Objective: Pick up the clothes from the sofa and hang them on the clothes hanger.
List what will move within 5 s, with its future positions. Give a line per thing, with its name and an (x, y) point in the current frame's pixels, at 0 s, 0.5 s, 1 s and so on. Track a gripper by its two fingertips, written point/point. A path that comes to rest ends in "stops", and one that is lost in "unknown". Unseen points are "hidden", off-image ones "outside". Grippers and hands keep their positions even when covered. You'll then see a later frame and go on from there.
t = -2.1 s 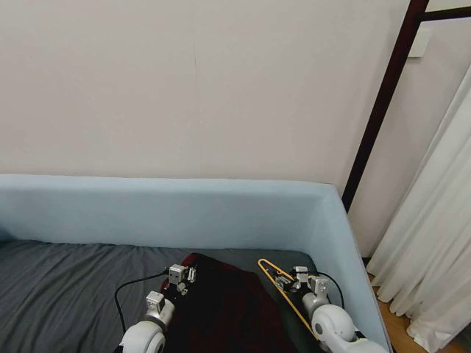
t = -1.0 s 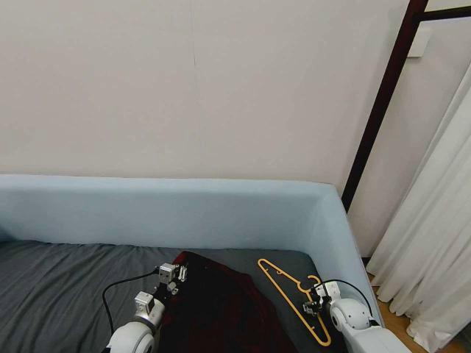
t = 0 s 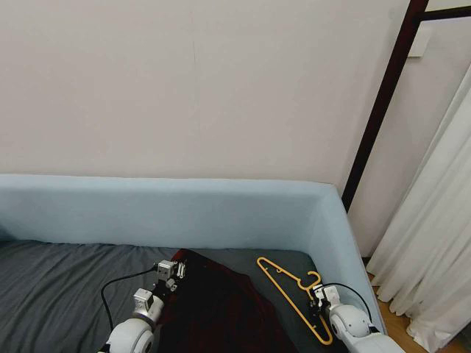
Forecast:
yellow clothes hanger: (296, 299) (257, 285) (240, 277) (232, 273) (229, 268) (231, 260) (234, 260) (235, 259) (231, 262) (224, 269) (218, 263)
robot's left gripper: (186, 252)/(186, 252) (169, 245)/(169, 245) (166, 245)/(166, 245) (182, 250)/(182, 250) (197, 258)/(197, 258) (203, 264)/(203, 264) (199, 257)/(199, 257) (208, 260)/(208, 260) (204, 260)/(204, 260) (207, 262)/(207, 262) (210, 269)/(210, 269)
robot's right gripper: (312, 297)/(311, 298) (283, 271)/(282, 272) (263, 280)/(262, 281) (255, 272)/(254, 273) (250, 266)/(249, 267) (252, 257)/(251, 258) (267, 250)/(266, 251) (252, 259)/(251, 260) (252, 250)/(251, 251) (244, 256)/(244, 257) (232, 251)/(232, 252)

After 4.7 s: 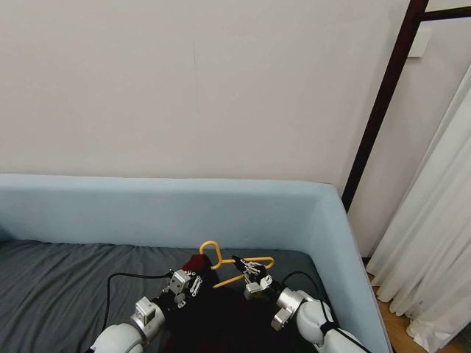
yellow clothes hanger: (221, 272) (216, 257) (219, 254) (215, 254) (210, 253) (208, 255) (205, 257) (200, 261) (197, 260) (182, 269) (177, 281)
dark red shirt: (220, 312) (210, 307) (213, 304) (210, 304) (206, 304) (207, 306) (205, 307) (199, 309) (200, 309) (191, 314) (194, 321)
robot's left gripper: (208, 265)/(208, 265) (210, 269)/(210, 269) (205, 266)/(209, 269) (191, 246)/(205, 268) (174, 242)/(183, 270) (174, 249)/(182, 274) (176, 262)/(181, 280) (177, 269)/(179, 273) (175, 271)/(175, 271) (163, 280)/(163, 280) (159, 289)/(159, 289)
robot's right gripper: (235, 258)/(235, 259) (235, 245)/(235, 246) (240, 245)/(239, 246) (247, 239)/(246, 240) (233, 242)/(232, 243) (229, 242)/(229, 243) (224, 244)/(224, 245) (220, 245)/(219, 246) (226, 242)/(222, 246) (245, 273)/(228, 286) (268, 299)/(246, 298)

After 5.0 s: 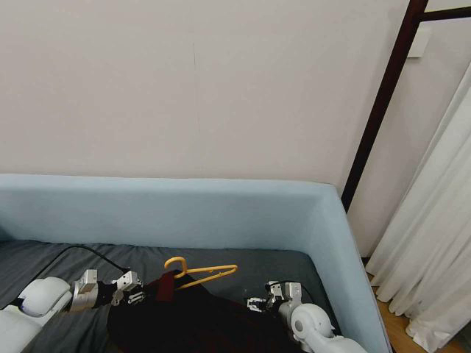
yellow clothes hanger: (177, 281) (179, 281) (178, 283) (180, 284) (185, 283) (192, 279) (199, 270) (207, 253) (197, 235) (183, 217) (174, 219)
dark red shirt: (194, 321) (194, 321) (193, 321) (195, 321) (198, 317) (200, 309) (206, 301) (216, 293) (206, 285) (190, 276) (184, 279)
robot's left gripper: (159, 289)/(159, 289) (161, 288)/(161, 289) (161, 288)/(161, 289) (161, 290)/(161, 290) (163, 296)/(163, 297) (171, 295)/(171, 296) (182, 280)/(182, 281) (194, 264)/(194, 264) (180, 236)/(180, 236) (160, 216)/(160, 217) (145, 232)/(145, 233)
robot's right gripper: (268, 299)/(246, 298) (269, 318)/(248, 319) (262, 319)/(251, 321) (255, 314)/(255, 314) (255, 270)/(255, 270) (263, 244)/(263, 244) (239, 241)/(238, 241) (224, 269)/(224, 269) (228, 274)/(224, 280) (261, 222)/(248, 235) (270, 225)/(251, 241)

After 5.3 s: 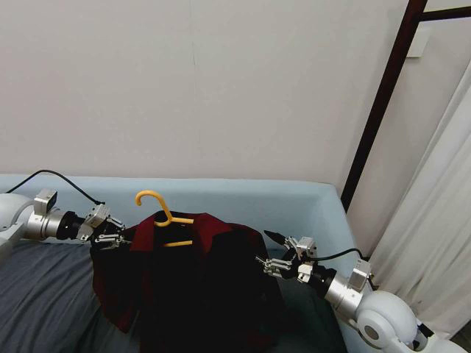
yellow clothes hanger: (174, 227) (177, 227) (178, 229) (180, 230) (183, 235) (187, 239) (194, 244) (209, 250) (216, 254) (220, 256) (221, 255)
dark red shirt: (187, 285) (186, 285) (190, 286) (193, 287) (195, 289) (198, 292) (203, 295) (218, 298) (224, 300) (226, 301) (228, 302)
robot's left gripper: (146, 240)/(145, 240) (147, 240)/(147, 241) (147, 242)/(147, 243) (149, 242)/(149, 243) (149, 240)/(149, 241) (153, 246)/(153, 247) (166, 254)/(166, 254) (182, 257)/(182, 258) (193, 257)/(192, 257) (196, 258)/(195, 259) (196, 255)/(196, 256)
robot's right gripper: (265, 235)/(250, 249) (263, 242)/(259, 247) (265, 241)/(265, 241) (273, 243)/(273, 243) (277, 247)/(273, 256) (275, 230)/(262, 254) (273, 238)/(262, 261) (260, 253)/(256, 264) (253, 259)/(250, 267) (255, 256)/(248, 277) (256, 268)/(254, 274)

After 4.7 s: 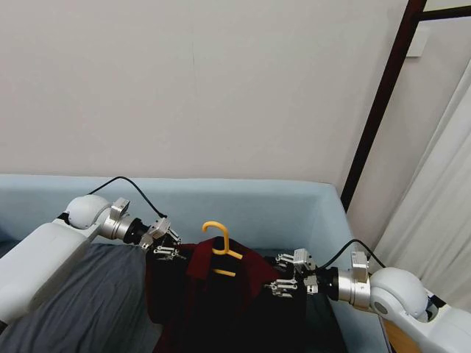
yellow clothes hanger: (221, 256) (222, 254) (224, 255) (227, 255) (230, 256) (236, 243) (243, 224) (253, 184) (304, 143) (358, 125) (409, 113)
dark red shirt: (227, 302) (229, 302) (231, 302) (233, 302) (235, 303) (243, 295) (250, 284) (256, 262) (296, 235) (333, 217) (367, 202)
robot's left gripper: (197, 257)/(197, 258) (197, 255)/(197, 255) (202, 253)/(201, 254) (202, 250)/(201, 253) (197, 235)/(191, 253) (171, 215)/(166, 241) (148, 217)/(144, 244) (150, 229)/(145, 257) (150, 249)/(145, 279) (151, 247)/(146, 277) (162, 246)/(156, 276)
robot's right gripper: (255, 260)/(250, 277) (257, 270)/(257, 273) (259, 275)/(259, 278) (260, 272)/(260, 275) (264, 272)/(264, 274) (268, 261)/(267, 263) (282, 242)/(281, 245) (287, 207)/(286, 209) (336, 165)/(333, 167) (424, 118)/(419, 119) (461, 113)/(457, 113)

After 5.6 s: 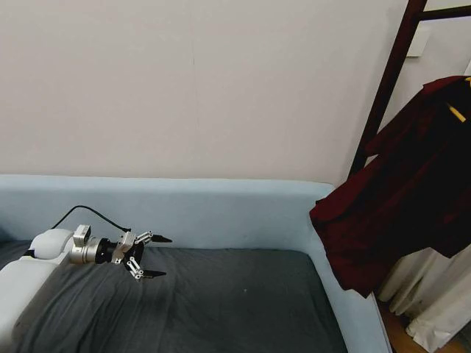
yellow clothes hanger: (470, 98) (421, 99) (424, 85) (423, 74) (431, 57) (438, 43) (438, 47) (441, 52) (438, 52) (435, 53) (433, 54)
dark red shirt: (407, 185) (384, 185) (381, 174) (387, 168) (395, 149) (401, 135) (400, 136) (400, 134) (396, 137) (392, 140) (389, 142)
robot's left gripper: (170, 243)/(165, 271) (166, 246)/(161, 275) (159, 247)/(154, 276) (158, 245)/(153, 274) (155, 246)/(151, 275) (155, 246)/(151, 275) (155, 248)/(151, 277) stops
robot's right gripper: outside (433, 125)/(430, 125) (437, 104)/(433, 104) (435, 87)/(432, 87) (449, 68)/(445, 68) (447, 56)/(443, 56) (445, 61)/(441, 61) (446, 68)/(442, 68) (442, 65)/(439, 65) (436, 69)/(433, 68) (431, 72)/(418, 69)

